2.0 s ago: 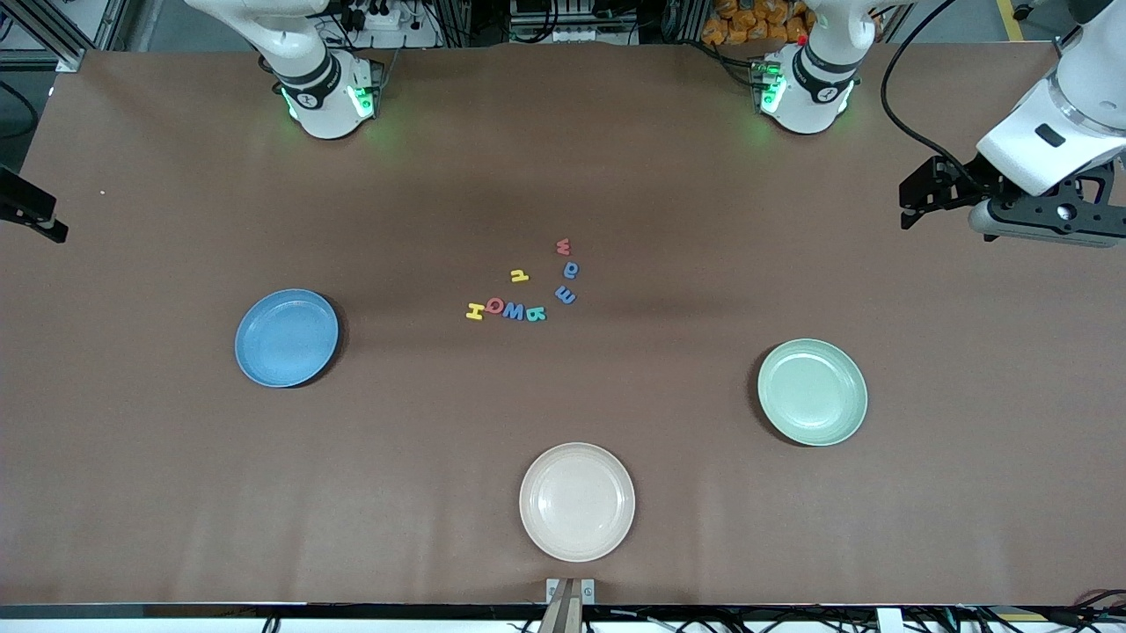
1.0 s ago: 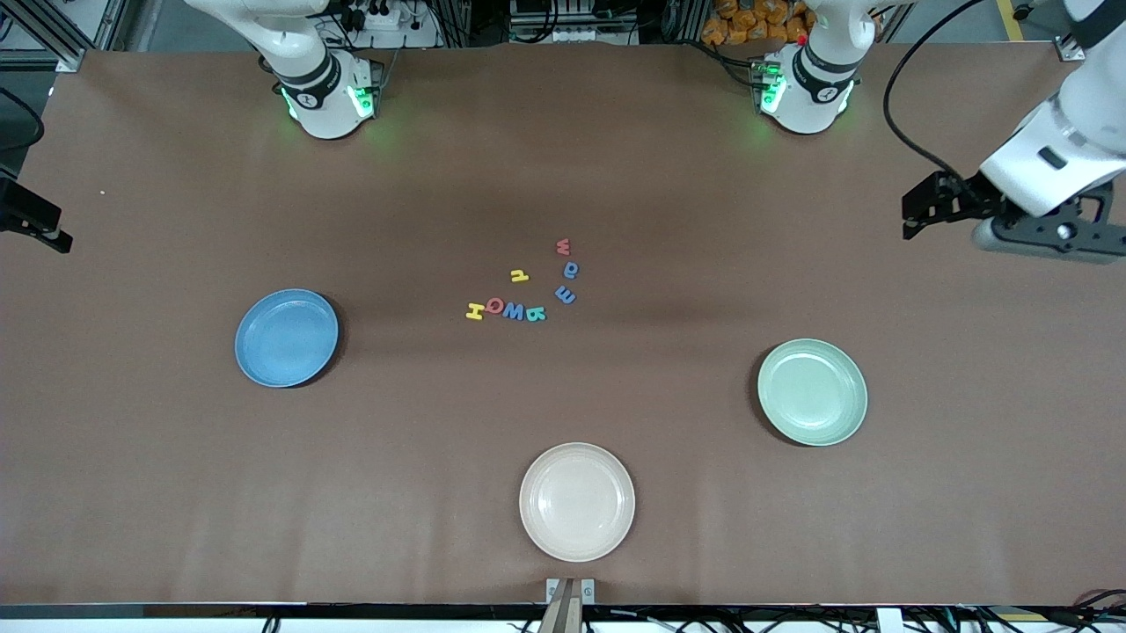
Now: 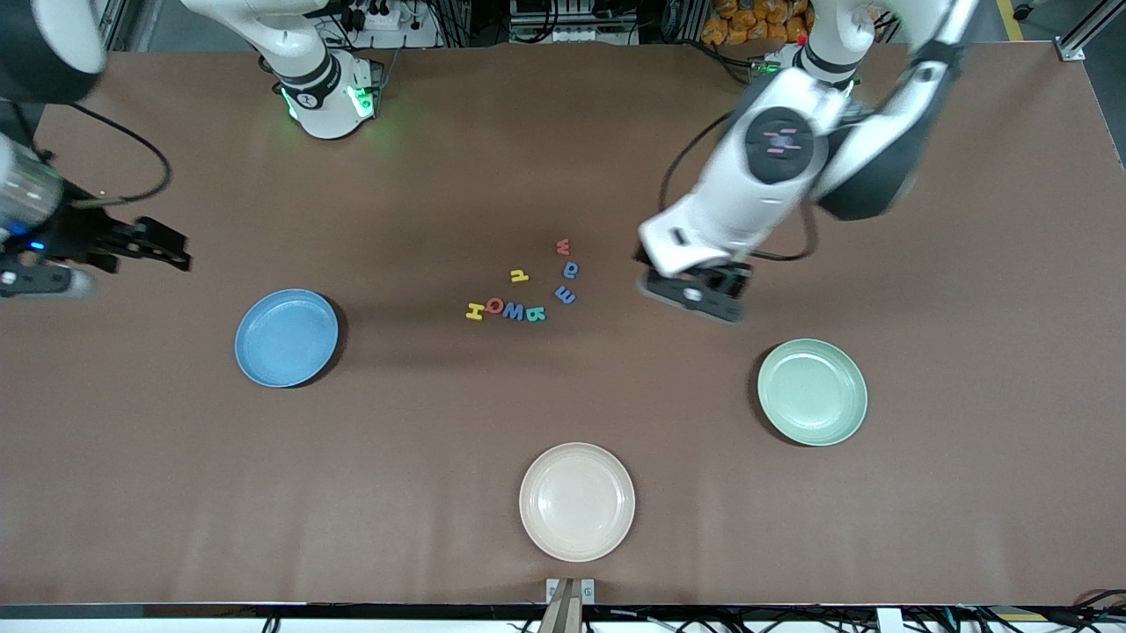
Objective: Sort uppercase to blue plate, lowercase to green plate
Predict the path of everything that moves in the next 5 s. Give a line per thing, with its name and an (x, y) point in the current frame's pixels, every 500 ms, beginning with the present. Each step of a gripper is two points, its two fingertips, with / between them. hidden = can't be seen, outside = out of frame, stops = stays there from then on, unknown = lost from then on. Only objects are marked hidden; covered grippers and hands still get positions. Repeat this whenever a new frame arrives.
robot's left gripper: (650, 274)/(705, 294) (580, 277)/(628, 299) (575, 286)/(620, 308) (580, 279)/(626, 294) (585, 269)/(631, 272) (594, 281)/(641, 277) (625, 296)/(674, 290) stops
robot's right gripper: (123, 267)/(189, 265) (239, 307)/(294, 306) (337, 330)/(385, 331) (391, 336)/(435, 339) (423, 320)/(464, 329) (439, 321)/(472, 331) (448, 319)/(480, 330) (454, 316)/(487, 326) stops

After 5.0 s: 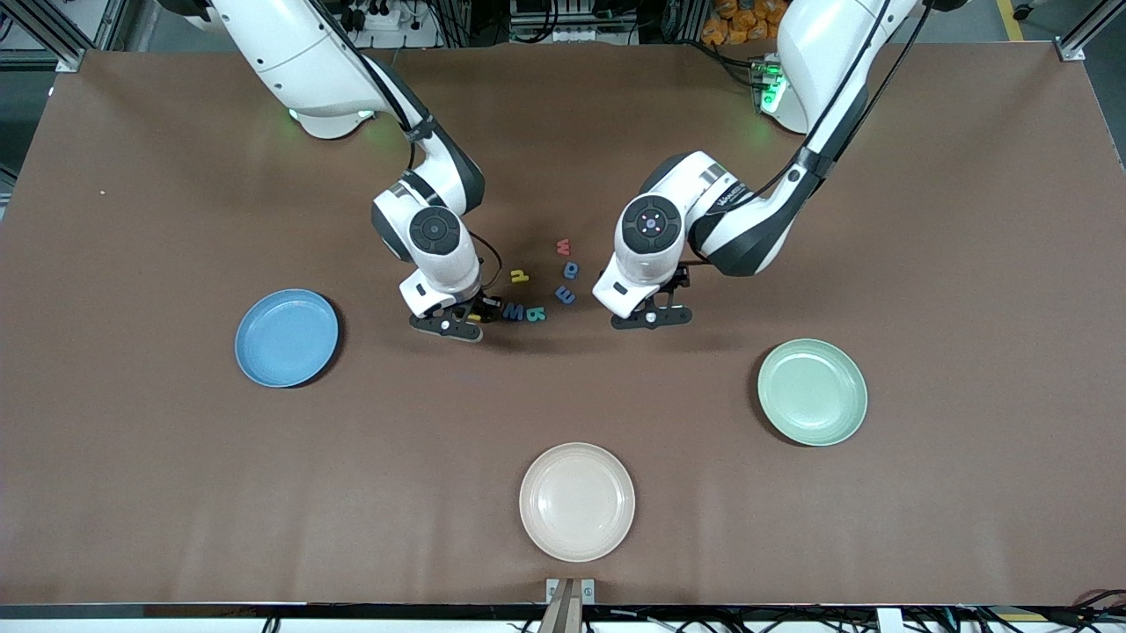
yellow letter H: (475, 311) (475, 311) (472, 311) (444, 322) (375, 342) (320, 351) (309, 352) (312, 352) hidden hidden hidden
robot's left gripper: (617, 292)/(665, 287) (617, 292)/(665, 287) (615, 290)/(663, 286) (614, 291)/(663, 286) (609, 288)/(657, 284) (589, 286)/(637, 284) (571, 285)/(618, 284) (552, 272)/(598, 272) (548, 270)/(593, 269) (536, 259)/(580, 258) (543, 252)/(585, 251)
robot's right gripper: (459, 314)/(482, 318) (461, 312)/(477, 315) (461, 312)/(477, 315) (433, 323)/(450, 324) (370, 338)/(387, 337) (304, 352)/(322, 349) (289, 353)/(318, 347) (297, 353)/(327, 347) (334, 356)/(364, 354) (361, 356)/(391, 356) (378, 358)/(406, 358)

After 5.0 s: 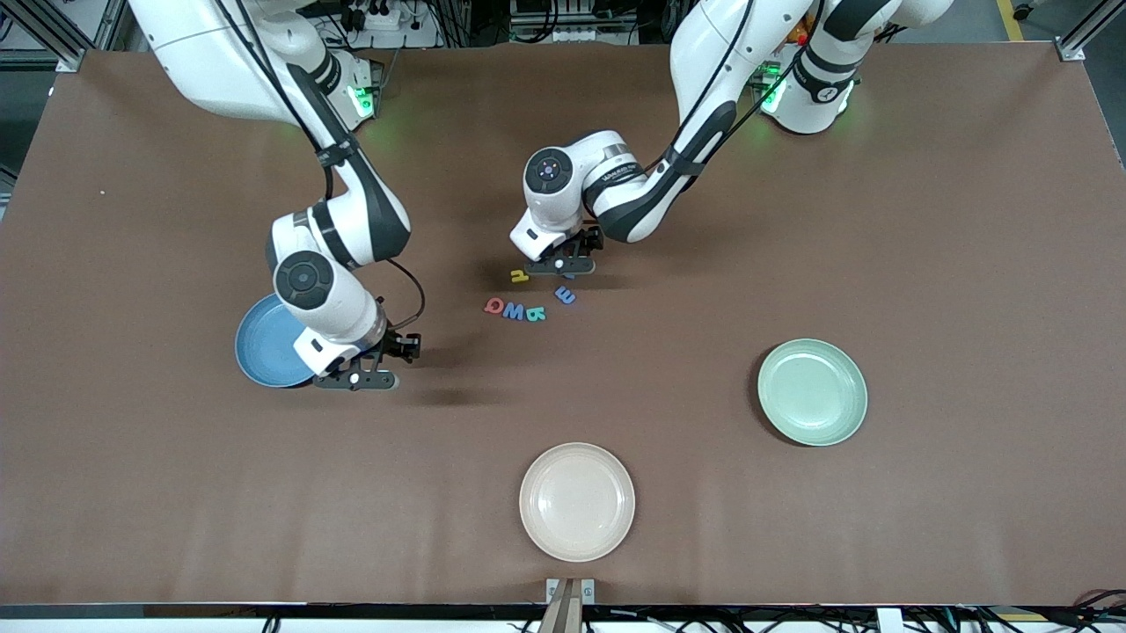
robot's left gripper: (543, 252)/(585, 251) (546, 250)/(584, 249) (559, 251)/(573, 251) (575, 272)/(588, 271) (686, 321)/(701, 320) (823, 362)/(838, 365) (821, 382)/(843, 388) (789, 383)/(839, 397) (709, 362)/(758, 376) (663, 341)/(712, 353) (625, 321)/(672, 326)
robot's right gripper: (381, 358)/(409, 358) (404, 347)/(432, 348) (431, 330)/(458, 334) (462, 313)/(487, 318) (470, 309)/(493, 315) (472, 311)/(495, 318) (473, 312)/(496, 319) (481, 306)/(505, 314) (485, 304)/(506, 310) (487, 304)/(503, 309) (475, 308)/(491, 312)

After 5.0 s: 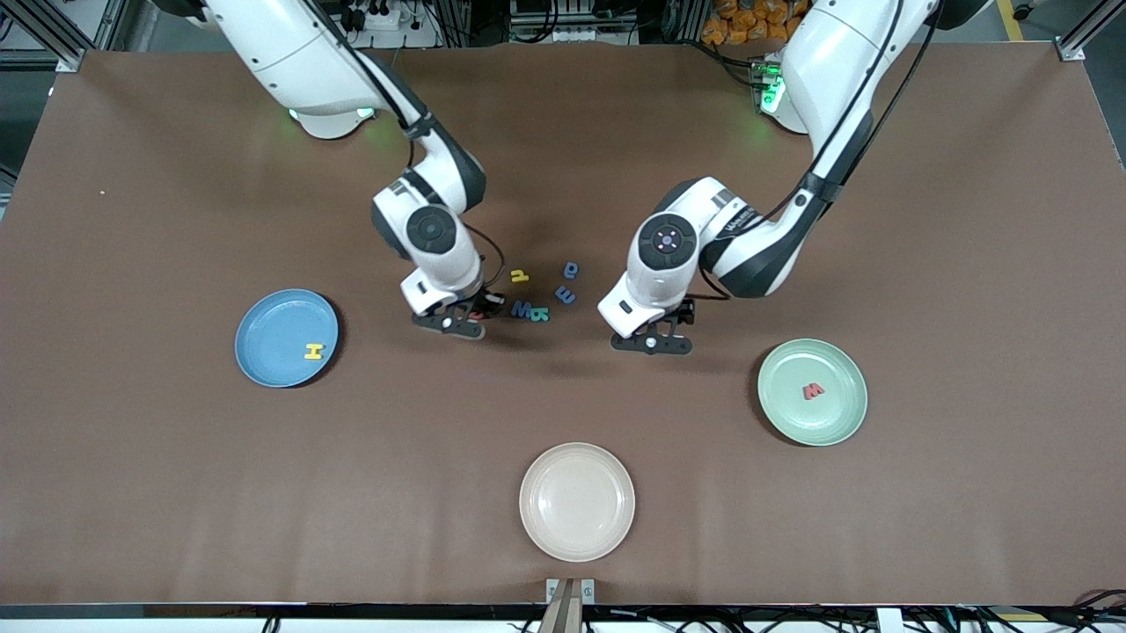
red letter Q: (480, 309) hidden hidden (318, 353) (318, 353) hidden (318, 353) stops
robot's left gripper: (622, 320)/(670, 324) (590, 304)/(635, 293) (558, 305)/(596, 283) (548, 309)/(586, 287) (548, 307)/(583, 286) (551, 303)/(582, 284) (552, 303)/(580, 287) (557, 301)/(569, 294) (569, 320)/(580, 314) (664, 376)/(678, 372) (781, 382)/(796, 382)
robot's right gripper: (470, 310)/(486, 313) (385, 336)/(403, 336) (313, 348)/(331, 344) (297, 348)/(324, 341) (301, 349)/(343, 339) (349, 343)/(390, 341) (386, 334)/(427, 335) (402, 327)/(441, 328) (417, 323)/(456, 326) (452, 312)/(490, 317) (480, 309)/(519, 314)

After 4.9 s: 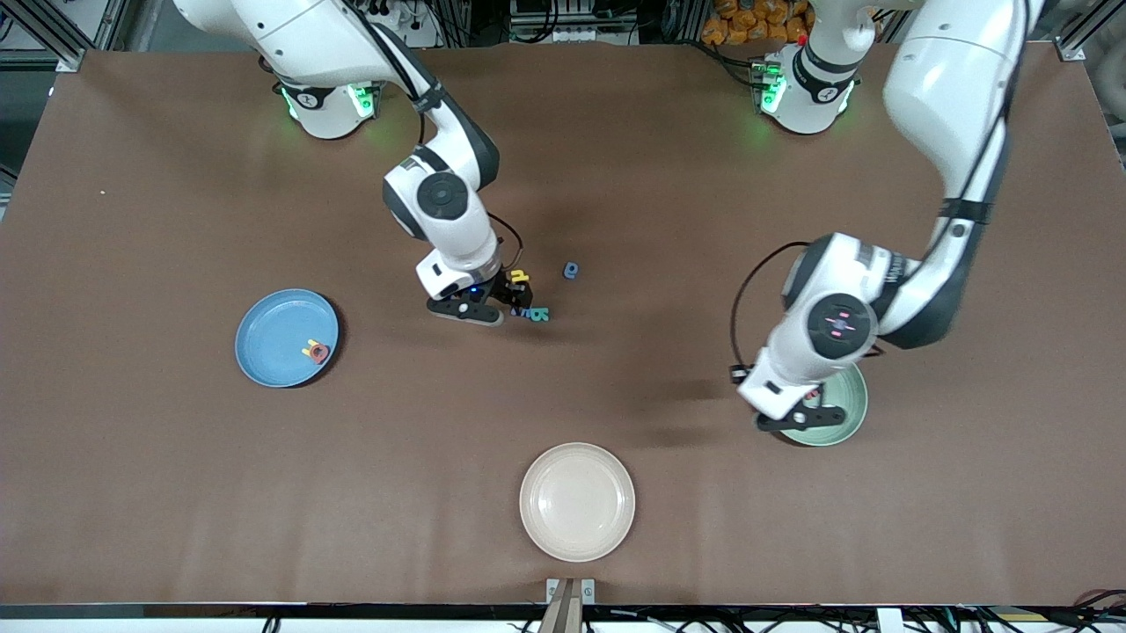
robot's left gripper: (754, 383)/(769, 381) (825, 376)/(840, 377) (800, 371)/(830, 373) (802, 380)/(855, 383) (821, 373)/(879, 375) (830, 369)/(890, 370) (833, 366)/(892, 368) (833, 365)/(893, 367) (833, 365)/(892, 367) (830, 363)/(891, 366) (791, 353)/(851, 361)
robot's right gripper: (479, 305)/(517, 311) (483, 318)/(523, 315) (501, 320)/(539, 304) (499, 328)/(532, 306) (494, 326)/(527, 305) (496, 322)/(526, 303) (501, 316)/(531, 299) (502, 316)/(532, 299) (506, 313)/(530, 299) (508, 310)/(525, 302) (513, 308)/(518, 306)

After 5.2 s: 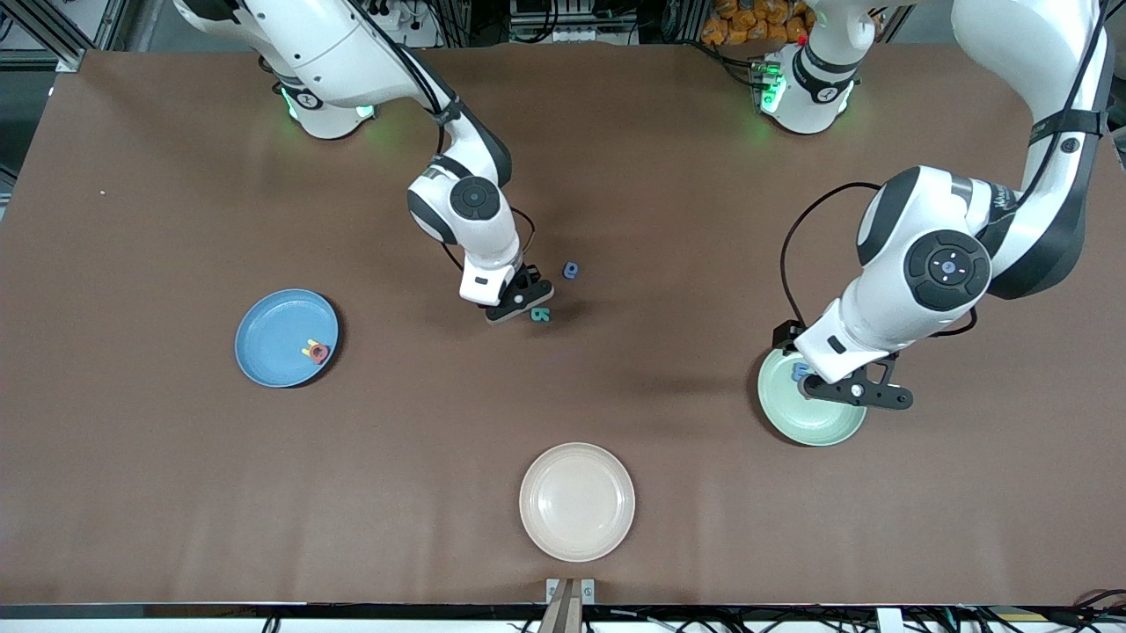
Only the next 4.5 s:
robot's left gripper: (787, 351)/(847, 360) (735, 329)/(793, 343) (658, 307)/(711, 327) (613, 303)/(661, 326) (573, 300)/(611, 333) (564, 299)/(593, 336) (550, 287)/(580, 324) (526, 262)/(553, 299) (511, 262)/(533, 298) (509, 262)/(527, 295)
robot's right gripper: (511, 308)/(515, 306) (440, 326)/(445, 324) (331, 330)/(335, 327) (290, 297)/(295, 295) (287, 306)/(302, 301) (262, 321)/(307, 306) (236, 332)/(286, 317) (228, 344)/(282, 335) (221, 354)/(278, 347) (215, 353)/(273, 347)

